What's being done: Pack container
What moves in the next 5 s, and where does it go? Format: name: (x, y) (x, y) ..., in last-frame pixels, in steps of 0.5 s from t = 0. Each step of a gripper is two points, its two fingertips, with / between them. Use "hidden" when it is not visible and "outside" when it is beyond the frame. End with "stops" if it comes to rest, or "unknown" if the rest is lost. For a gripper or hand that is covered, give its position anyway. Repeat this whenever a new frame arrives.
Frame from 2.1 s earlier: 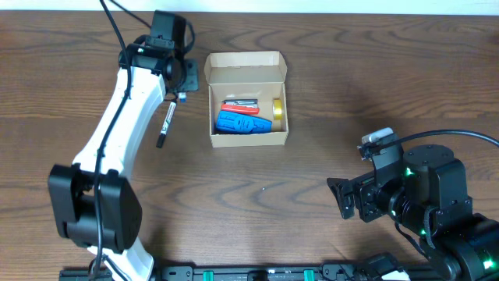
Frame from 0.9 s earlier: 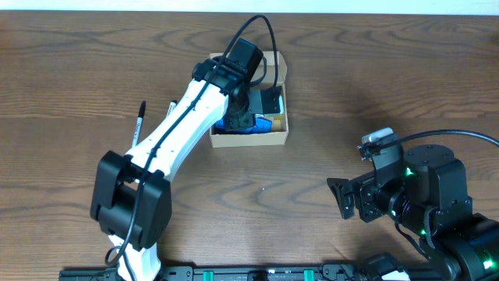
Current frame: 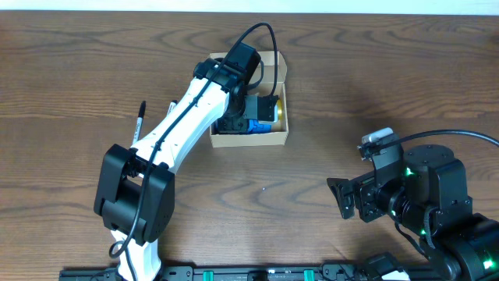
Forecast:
robot's left gripper: (239, 116)/(238, 127) (237, 92)/(239, 105) (166, 79)/(176, 89) (148, 93)/(162, 99) (157, 112)/(171, 116) (159, 111)/(175, 117) (160, 116)/(175, 121) (157, 118)/(181, 125) (158, 118)/(181, 125) (162, 120)/(177, 124) (168, 122)/(171, 123)

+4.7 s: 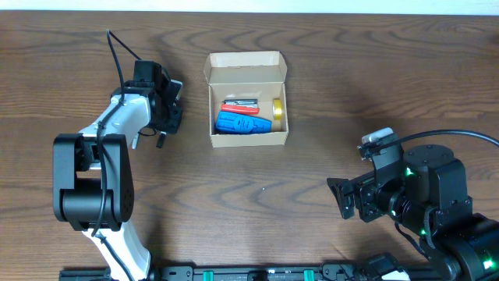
white marker with black cap: (166, 124) (166, 120) hidden hidden hidden (253, 119) (257, 121) stops
robot's left gripper: (163, 120)/(176, 124) (168, 124)/(170, 124) (174, 59)/(176, 60) (246, 84)/(246, 86) (252, 109)/(252, 111) (252, 120)/(252, 122) (250, 111)/(250, 132) (248, 87)/(253, 123) (162, 58)/(194, 85) (102, 99)/(140, 100) (122, 126)/(154, 125)

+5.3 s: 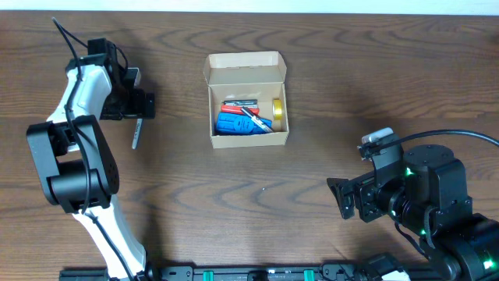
gray marker with black cap: (139, 125) (139, 125) (139, 125) (139, 127) (143, 94) (218, 100) hidden hidden (231, 124) stops
robot's left gripper: (120, 116)/(153, 116) (121, 116)/(155, 116) (132, 117)/(148, 118) (139, 118)/(140, 119) (144, 87)/(145, 88) (223, 75)/(224, 75) (251, 102)/(251, 102) (253, 108)/(252, 114) (250, 101)/(255, 117) (240, 114)/(241, 115) (218, 112)/(219, 112)

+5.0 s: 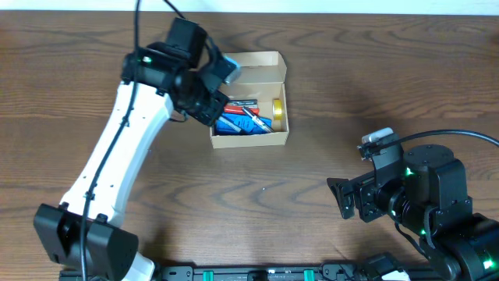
cardboard box with hinged lid: (247, 100) (247, 100) (247, 100) (247, 100) (247, 100) (247, 93) (246, 85) (247, 87) (246, 97) (246, 113) (246, 114)
robot's left gripper: (218, 112)/(219, 112) (193, 90)/(194, 90) (191, 67)/(191, 67) (194, 72)/(194, 72) (201, 72)/(201, 72) (211, 70)/(211, 70) (217, 62)/(217, 62) (213, 45)/(214, 44) (213, 45)/(213, 45) (209, 72)/(209, 72) (194, 90)/(195, 91)
robot's right gripper: (329, 180)/(372, 162) (324, 166)/(362, 148) (323, 106)/(323, 106) (305, 85)/(305, 85) (290, 73)/(290, 73) (276, 73)/(276, 73) (274, 62)/(274, 62) (274, 54)/(274, 54) (277, 53)/(277, 53) (285, 67)/(285, 67) (282, 88)/(282, 88)

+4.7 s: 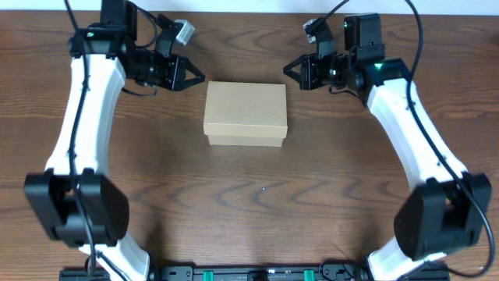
robot's left gripper: (203, 78)/(203, 78) (199, 95)/(200, 95) (211, 122)/(211, 122) (211, 133)/(212, 133) (207, 125)/(208, 126) (204, 131)/(204, 131) (178, 154)/(182, 156) (150, 162)/(192, 191) (150, 162)/(192, 191) (130, 170)/(178, 197) (99, 218)/(154, 236)
robot's right gripper: (285, 69)/(285, 69) (277, 102)/(277, 102) (281, 127)/(281, 127) (282, 132)/(282, 132) (282, 133)/(282, 133) (282, 125)/(282, 125) (293, 113)/(294, 112) (283, 154)/(316, 141) (286, 159)/(318, 140) stops

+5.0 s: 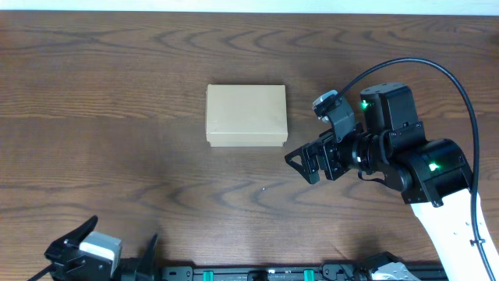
robot's left gripper: (99, 218)/(154, 236) (131, 184)/(175, 199) (151, 170)/(189, 186) (159, 162)/(195, 178) stops
robot's right gripper: (287, 158)/(319, 139) (287, 158)/(319, 139) (287, 159)/(319, 139) (287, 159)/(319, 139) (287, 159)/(319, 139) (287, 159)/(320, 140) (313, 179)/(350, 151) (312, 208)/(345, 183) (306, 217)/(337, 191) (302, 220)/(332, 196) (302, 220)/(331, 196)

